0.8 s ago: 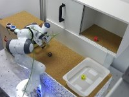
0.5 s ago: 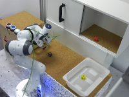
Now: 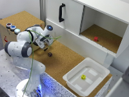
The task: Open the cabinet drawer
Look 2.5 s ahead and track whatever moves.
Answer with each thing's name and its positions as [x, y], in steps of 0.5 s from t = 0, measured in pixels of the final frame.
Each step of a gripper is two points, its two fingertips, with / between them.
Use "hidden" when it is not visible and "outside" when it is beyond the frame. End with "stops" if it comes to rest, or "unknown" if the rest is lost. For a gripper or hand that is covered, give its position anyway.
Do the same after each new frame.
wooden drawer with black handle: [35, 40] [37, 42] [38, 43] stops
gripper: [46, 42]/[45, 41] [48, 43]/[47, 42] [49, 44]/[48, 43] [51, 43]/[47, 40] [50, 37]/[44, 35] [44, 30]/[37, 29]

